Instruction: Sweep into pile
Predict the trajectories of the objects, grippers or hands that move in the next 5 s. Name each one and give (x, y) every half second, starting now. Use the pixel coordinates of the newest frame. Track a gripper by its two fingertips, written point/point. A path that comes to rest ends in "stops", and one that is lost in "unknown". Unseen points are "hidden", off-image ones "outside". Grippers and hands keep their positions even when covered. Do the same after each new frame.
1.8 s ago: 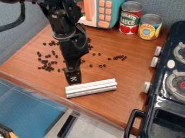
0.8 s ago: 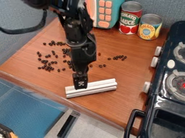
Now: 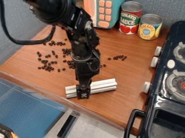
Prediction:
silver aluminum bar: (91, 88) (94, 88) (107, 72) (116, 67) (124, 61) (131, 57) (132, 58) (127, 58) (114, 58) (99, 57) (81, 57)
dark coffee beans: (70, 55) (70, 55) (70, 55) (70, 55) (70, 55) (70, 55) (70, 55) (70, 55) (69, 55) (67, 55) (63, 55)
black robot gripper: (84, 98)/(82, 83) (88, 96)/(86, 86) (106, 80)/(102, 72) (117, 73)/(110, 68) (127, 67)/(118, 65) (136, 62)/(126, 62) (138, 65)/(127, 65) (133, 65)/(122, 65) (120, 64)/(110, 64) (105, 62)/(94, 63) (86, 63)/(76, 64)

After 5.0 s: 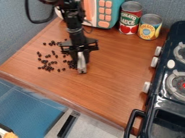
silver aluminum bar: (81, 57) (64, 58) (55, 56) (82, 48) (98, 46) (96, 48) (94, 47) (80, 47) (67, 50) (58, 52) (60, 48)
dark coffee beans: (63, 55) (55, 56) (50, 56) (50, 56) (50, 56) (50, 56) (50, 56) (49, 56) (47, 56) (45, 57) (45, 57)
black robot gripper: (86, 63)/(76, 64) (70, 64)/(59, 65) (61, 62)/(51, 63) (88, 54)/(78, 55) (103, 52)/(93, 53) (101, 54)/(91, 55) (100, 52)/(90, 53) (86, 52)/(76, 53) (73, 54)/(63, 57) (65, 56)/(55, 59) (67, 52)/(57, 54)

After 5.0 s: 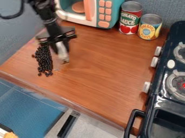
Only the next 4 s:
silver aluminum bar: (60, 48) (82, 42) (78, 43) (69, 42) (60, 47) (59, 48) (66, 43) (90, 42) (102, 50)
black robot gripper: (67, 52)/(57, 54) (88, 46)/(78, 48) (85, 47)/(75, 50) (76, 46)/(67, 49) (67, 50)/(58, 54) (65, 51)/(56, 55) (73, 46)/(63, 50) (96, 47)/(85, 48) (104, 58)/(94, 54)

